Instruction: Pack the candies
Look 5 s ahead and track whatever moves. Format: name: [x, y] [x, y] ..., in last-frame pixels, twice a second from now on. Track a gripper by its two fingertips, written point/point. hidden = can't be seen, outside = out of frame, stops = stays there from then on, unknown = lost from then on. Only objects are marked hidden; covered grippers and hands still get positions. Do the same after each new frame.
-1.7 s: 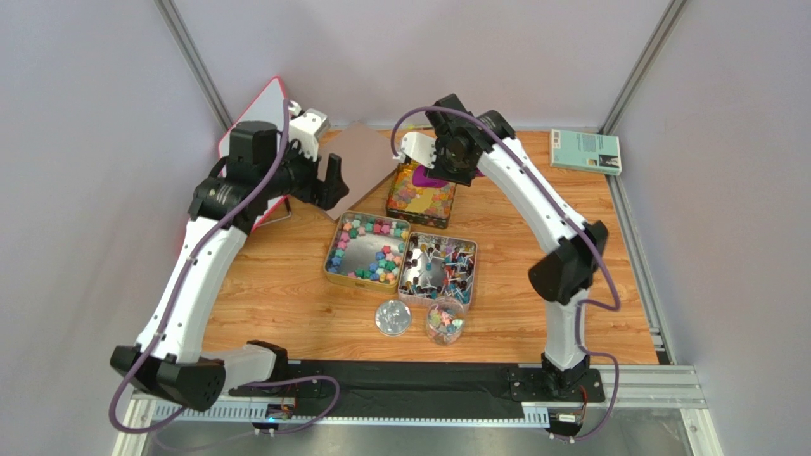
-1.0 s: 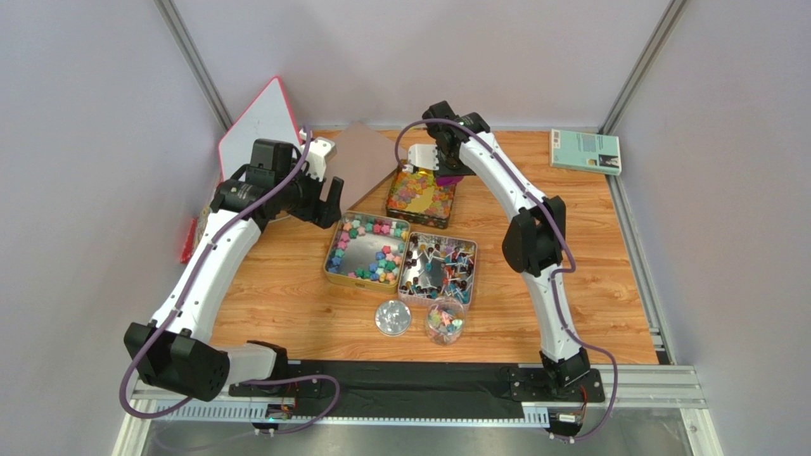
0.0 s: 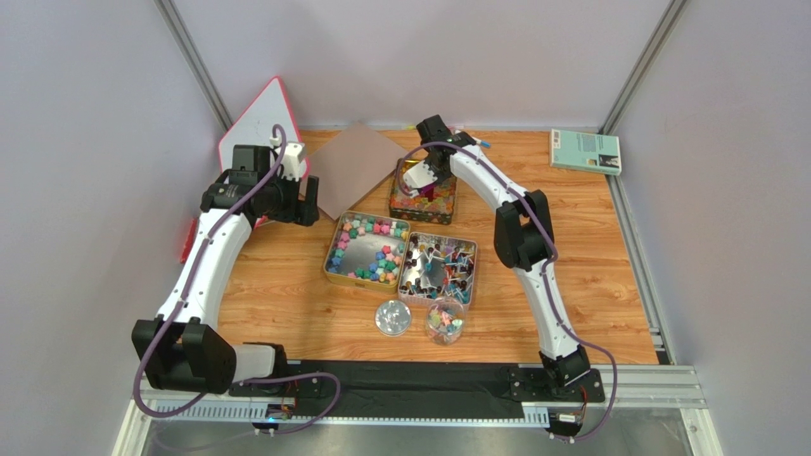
purple scoop: [431, 181] [425, 187] [419, 193] [417, 198] [415, 196] [415, 186] [429, 170] [455, 171] [479, 240] [478, 286] [479, 282]
robot's left gripper: [287, 210]/[318, 216] [279, 212]/[311, 216] [274, 219]/[306, 222] [273, 225]/[304, 228] [271, 218]/[302, 221] [271, 210]/[302, 213] [270, 210]/[301, 214] [274, 207]/[305, 217] [279, 213]/[311, 225] stops
robot's right gripper: [460, 160]/[456, 155] [450, 163]/[445, 158] [442, 171]/[437, 166] [442, 182]/[437, 177] [440, 189]/[435, 184] [438, 183]/[436, 177] [447, 181]/[447, 174] [474, 174]/[475, 166] [519, 241]/[517, 231] [522, 272]/[518, 263] [520, 263]/[515, 255]

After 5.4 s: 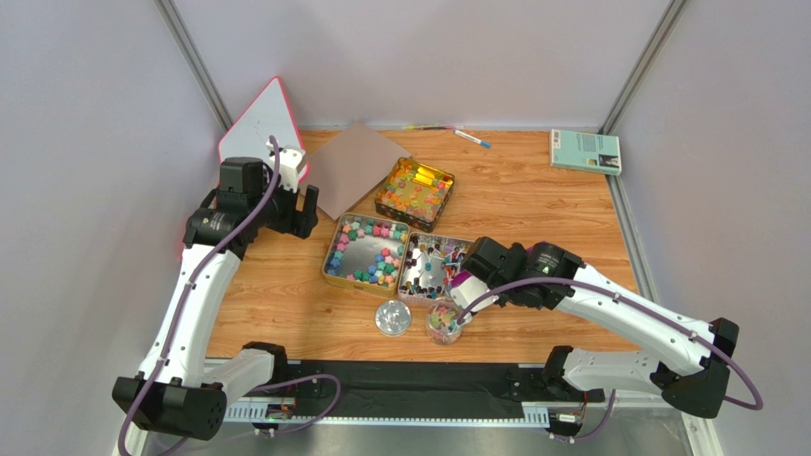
purple scoop: [479, 279] [446, 247] [403, 211] [419, 214] [444, 190] [451, 171] [450, 173] [458, 178] [450, 190] [447, 201] [441, 203]
robot's left gripper: [285, 208]/[317, 220] [361, 212]/[361, 212] [371, 218]/[371, 218] [378, 213]/[378, 213] [328, 194]/[348, 215] [316, 211]/[337, 229] [304, 213]/[326, 228] [291, 213]/[315, 223] [277, 214]/[302, 220] stops
robot's right gripper: [521, 260]/[516, 252] [483, 248]/[482, 238] [436, 213]/[436, 203] [441, 219]/[441, 209] [466, 175]/[464, 166] [469, 156]/[464, 150] [471, 154]/[466, 148] [482, 157]/[477, 152] [473, 168]/[467, 163] [469, 183]/[464, 178] [463, 186]/[458, 182]

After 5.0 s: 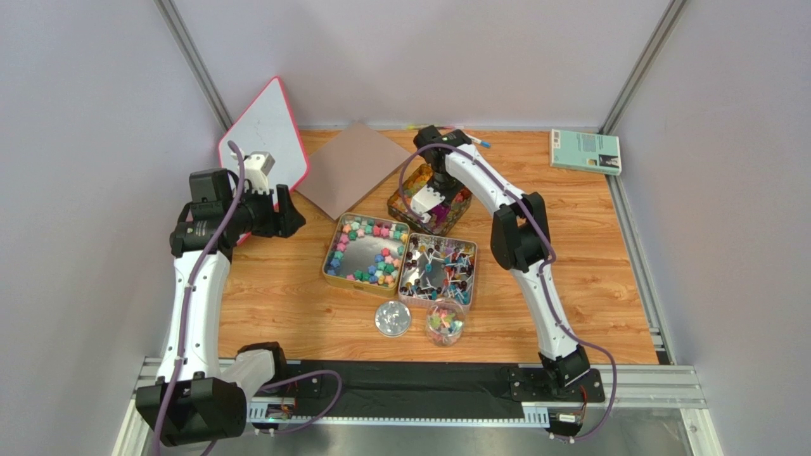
purple scoop: [441, 203] [438, 202] [443, 194] [459, 214] [471, 253] [476, 276] [482, 275] [488, 270] [490, 225] [531, 222] [542, 225]
robot's left gripper: [280, 217]/[304, 220] [282, 209]/[305, 212] [280, 198]/[303, 201] [292, 195]/[315, 204] [284, 199]/[310, 211] [286, 208]/[313, 220] [285, 216]/[312, 228] [283, 216]/[310, 228] [280, 227]/[309, 239] [321, 260]/[340, 276] [359, 300]/[370, 317]
robot's right gripper: [463, 186]/[458, 182] [463, 185]/[458, 181] [464, 185]/[460, 179] [491, 194]/[487, 187] [511, 225]/[505, 218] [517, 257]/[510, 250] [509, 257]/[504, 250] [509, 258]/[503, 251] [542, 231]/[544, 222] [560, 250]/[566, 247] [543, 250]/[559, 247]

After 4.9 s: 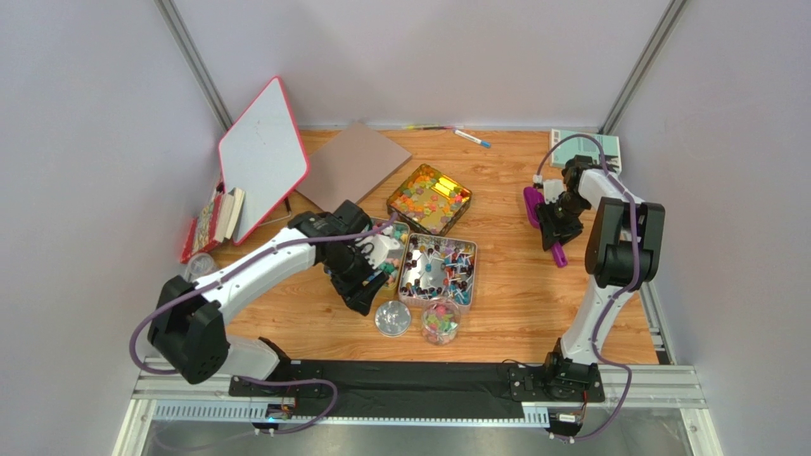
robot's left gripper: [356, 296]/[368, 314] [379, 304]/[387, 313] [408, 295]/[408, 295] [393, 275]/[404, 293] [395, 279]/[395, 311] [406, 287]/[409, 318] [402, 285]/[420, 309] [393, 254]/[408, 278] [398, 300]/[396, 336] [401, 291]/[398, 327] [401, 299]/[398, 334]
robot's right gripper: [546, 248]/[558, 246] [540, 225]/[566, 219] [537, 217]/[562, 212] [534, 218]/[559, 210] [528, 219]/[553, 209] [524, 222]/[549, 208] [531, 223]/[561, 205] [536, 226]/[568, 206] [535, 248]/[565, 226] [531, 254]/[559, 230] [530, 255]/[558, 231]

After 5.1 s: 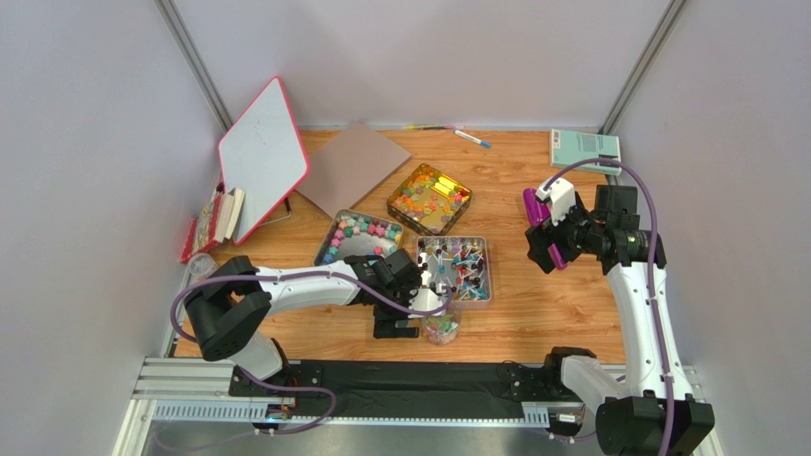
round silver lid: [393, 318] [393, 318] hidden hidden hidden [441, 318] [447, 319] stops
robot's left gripper: [398, 302]/[395, 336] [396, 302]/[394, 336] [407, 276]/[408, 311] [441, 260]/[440, 299] [439, 283]/[437, 320] [442, 296]/[440, 332] [451, 300]/[449, 335] [455, 298]/[453, 336] [437, 272]/[437, 306] [360, 286]/[375, 312] [364, 291]/[382, 316]
robot's right gripper: [530, 255]/[557, 232] [528, 255]/[555, 232] [528, 253]/[556, 229] [531, 252]/[559, 227] [531, 263]/[560, 238] [532, 265]/[562, 240] [533, 267]/[563, 243] [533, 267]/[564, 242] [530, 274]/[554, 252] [487, 299]/[487, 296] [460, 315]/[460, 313]

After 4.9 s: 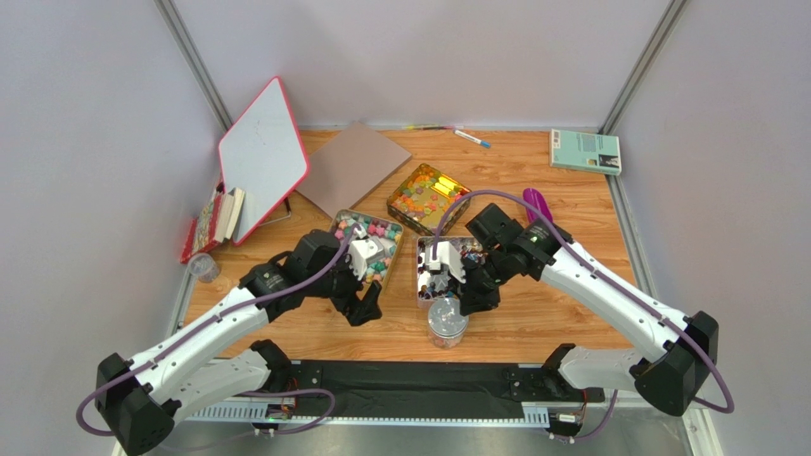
clear candy jar: [447, 324] [447, 324] [447, 324] [447, 324] [447, 324] [448, 324] [461, 320] [475, 318] [491, 318] stops
round silver lid: [447, 317] [447, 317] [447, 317] [447, 317] [448, 317] [450, 318] [462, 314] [478, 312] [493, 313] stops
robot's left gripper: [363, 288]/[381, 314] [372, 295]/[389, 320] [406, 316]/[414, 353] [405, 311]/[417, 345] [412, 310]/[424, 344] [427, 317]/[438, 351] [453, 310]/[465, 344] [469, 306]/[481, 340] [486, 303]/[495, 339] stops
robot's right gripper: [462, 315]/[462, 312] [458, 322]/[458, 320] [464, 320]/[464, 319] [451, 331]/[451, 330] [462, 322]/[465, 287] [493, 268]/[520, 239] [512, 259]/[536, 234] [515, 292]/[522, 256] [516, 304]/[512, 262] [517, 305]/[506, 265] [507, 317]/[488, 280]

